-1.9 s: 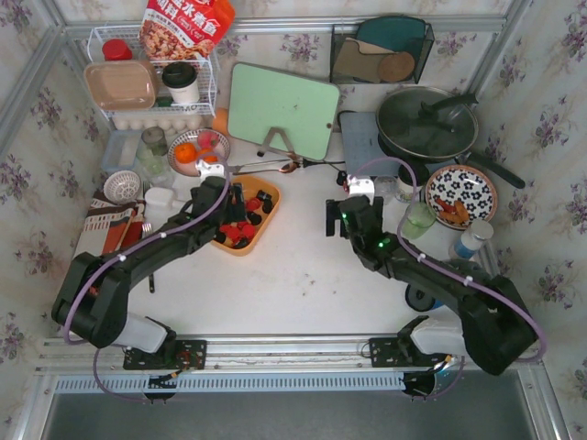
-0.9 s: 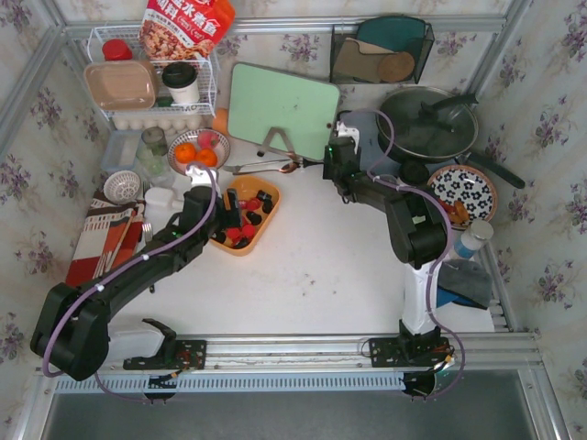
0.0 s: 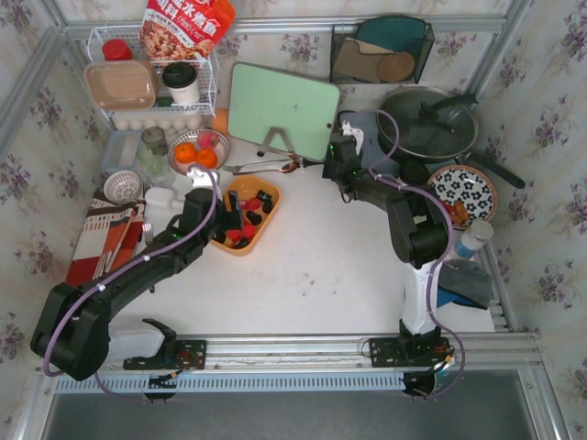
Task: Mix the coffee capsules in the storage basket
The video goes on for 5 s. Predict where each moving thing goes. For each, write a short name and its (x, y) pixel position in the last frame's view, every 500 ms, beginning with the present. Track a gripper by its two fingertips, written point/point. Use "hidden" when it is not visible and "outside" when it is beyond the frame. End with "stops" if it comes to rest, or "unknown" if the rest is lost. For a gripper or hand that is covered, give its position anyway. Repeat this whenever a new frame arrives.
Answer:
black coffee capsule: hidden hidden hidden hidden hidden (311, 216) (310, 227) (307, 226) (305, 221) (276, 204) hidden
robot's left gripper: (215, 212)/(241, 212) (216, 214)/(243, 214) (218, 215)/(244, 215) (224, 213)/(249, 216) (258, 211)/(278, 229) (302, 215)/(314, 245) (312, 216)/(322, 244) (319, 219)/(325, 234) (312, 215)/(320, 230) (288, 203)/(298, 216) (237, 187)/(250, 190)
robot's right gripper: (329, 168)/(346, 171) (328, 172)/(344, 173) (330, 175)/(342, 175) (329, 173)/(337, 173) (311, 192)/(319, 191) (306, 216)/(313, 214) (305, 224)/(311, 222) (302, 224)/(308, 221) (302, 218)/(317, 211) (314, 214)/(334, 207) (315, 223)/(336, 218)

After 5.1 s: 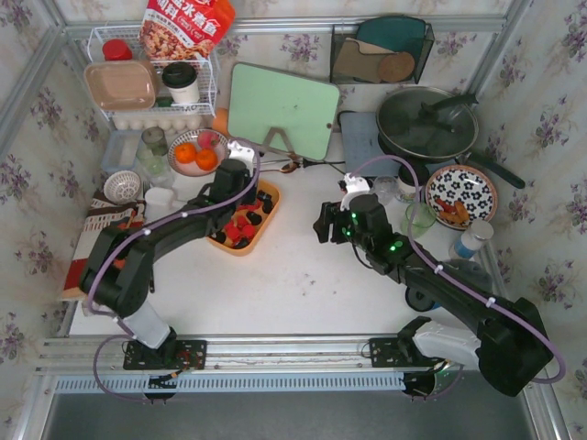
red coffee capsule: hidden hidden hidden hidden hidden hidden hidden (316, 204) (304, 210) (303, 211) hidden
robot's left gripper: (240, 185)/(253, 188) (238, 179)/(255, 182) (232, 180)/(254, 184) (236, 191)/(259, 198) (240, 197)/(262, 205) (242, 198)/(264, 206) (260, 201)/(278, 216) (296, 205)/(307, 230) (304, 199)/(315, 224) (300, 206)/(307, 221) (262, 193)/(273, 202)
robot's right gripper: (314, 224)/(334, 220) (325, 208)/(348, 206) (339, 185)/(357, 186) (341, 183)/(357, 187) (342, 181)/(357, 184) (343, 182)/(354, 184) (329, 190)/(340, 189) (310, 205)/(319, 202) (300, 214)/(309, 210) (296, 217)/(310, 210) (312, 202)/(333, 198)

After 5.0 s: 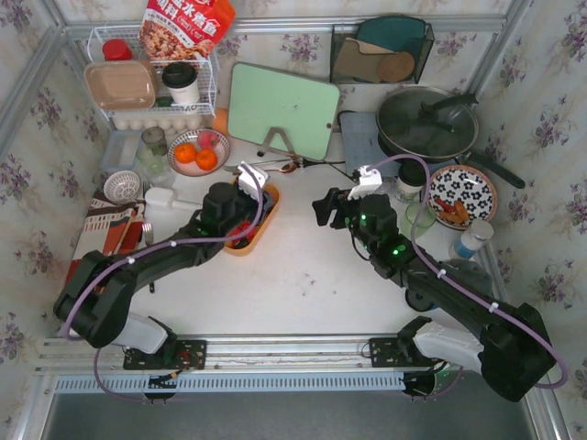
black coffee capsule: hidden hidden hidden hidden hidden hidden hidden (319, 203) (310, 217) (307, 217) (303, 213)
robot's left gripper: (260, 192)/(272, 200) (246, 196)/(259, 200) (236, 199)/(257, 205) (232, 193)/(254, 199) (236, 193)/(258, 199) (237, 193)/(259, 200) (255, 197)/(279, 216) (293, 201)/(305, 233) (308, 200)/(318, 231) (312, 209)/(317, 227) (306, 208)/(311, 223)
robot's right gripper: (313, 202)/(335, 199) (341, 193)/(360, 196) (349, 184)/(365, 189) (355, 183)/(370, 188) (358, 180)/(371, 185) (359, 185)/(367, 188) (345, 181)/(354, 182) (315, 202)/(324, 201) (304, 220)/(311, 218) (303, 220)/(311, 218) (302, 222)/(318, 217)

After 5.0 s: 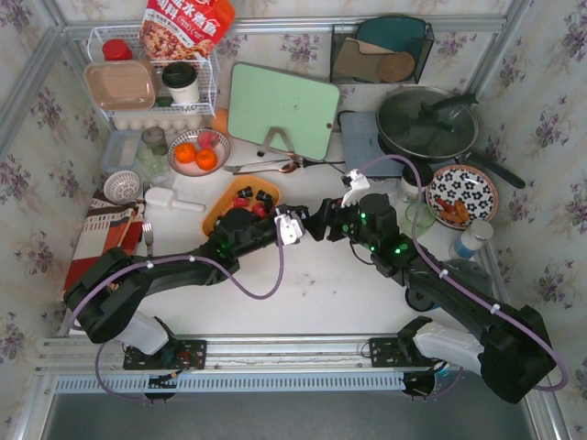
black coffee capsule: (303, 213) (279, 202) (262, 194) hidden hidden (245, 207) stops
robot's left gripper: (305, 208)/(310, 222) (277, 196)/(286, 207) (245, 194)/(258, 198) (239, 204)/(252, 204) (233, 207)/(257, 205) (235, 195)/(261, 194) (225, 195)/(254, 196) (197, 190)/(230, 193) (138, 213)/(171, 208) (152, 230)/(182, 225) (164, 218)/(193, 217)
robot's right gripper: (302, 222)/(319, 217) (319, 213)/(341, 207) (330, 225)/(353, 220) (335, 225)/(358, 220) (340, 223)/(365, 220) (361, 219)/(392, 221) (379, 216)/(411, 219) (375, 206)/(405, 206) stops

